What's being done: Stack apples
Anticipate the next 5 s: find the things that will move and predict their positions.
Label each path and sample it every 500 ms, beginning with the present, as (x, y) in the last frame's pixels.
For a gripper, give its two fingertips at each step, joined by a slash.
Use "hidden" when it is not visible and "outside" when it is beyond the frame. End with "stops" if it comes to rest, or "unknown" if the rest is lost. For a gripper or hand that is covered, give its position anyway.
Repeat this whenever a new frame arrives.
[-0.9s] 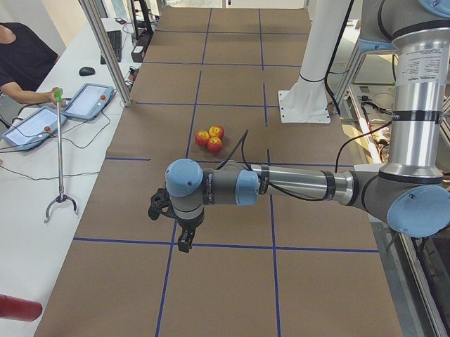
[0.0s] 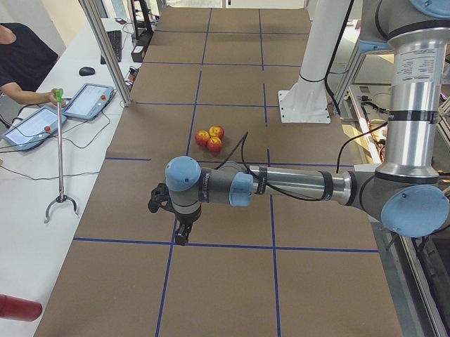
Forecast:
red-yellow apple: hidden hidden (207, 185) (207, 185) (207, 185) (206, 174) (206, 145) (207, 131) (210, 131) hidden hidden
black robot gripper: (180, 244)/(185, 234) (186, 215)/(190, 206) (192, 189)/(195, 181) (195, 190)/(199, 183) (199, 192)/(202, 184) (201, 181)/(204, 174) (201, 151)/(204, 145) (202, 136)/(205, 130) (206, 136)/(209, 130) (201, 145)/(203, 138) (189, 159)/(192, 152)

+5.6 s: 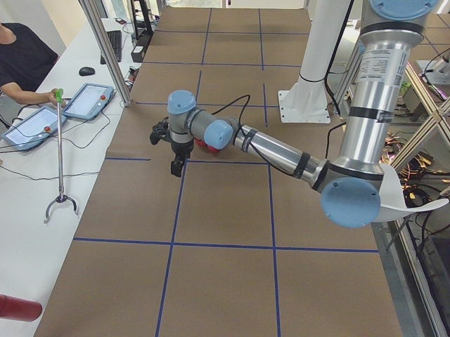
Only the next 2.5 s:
black robot gripper: (175, 176)/(179, 168) (178, 217)/(183, 207) (181, 253)/(186, 243) (182, 254)/(187, 243) (183, 255)/(187, 244) (185, 257)/(190, 246)

